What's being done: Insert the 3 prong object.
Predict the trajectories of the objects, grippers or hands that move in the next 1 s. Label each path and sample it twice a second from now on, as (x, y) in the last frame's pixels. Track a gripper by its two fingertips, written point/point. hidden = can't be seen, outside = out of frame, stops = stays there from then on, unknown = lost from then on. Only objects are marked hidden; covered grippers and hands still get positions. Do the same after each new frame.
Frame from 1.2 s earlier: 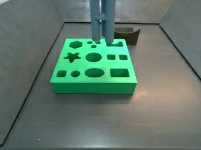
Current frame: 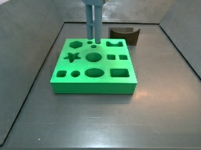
robot gripper: (85, 0)/(105, 2) (84, 4)/(102, 6) (82, 9)/(100, 12)

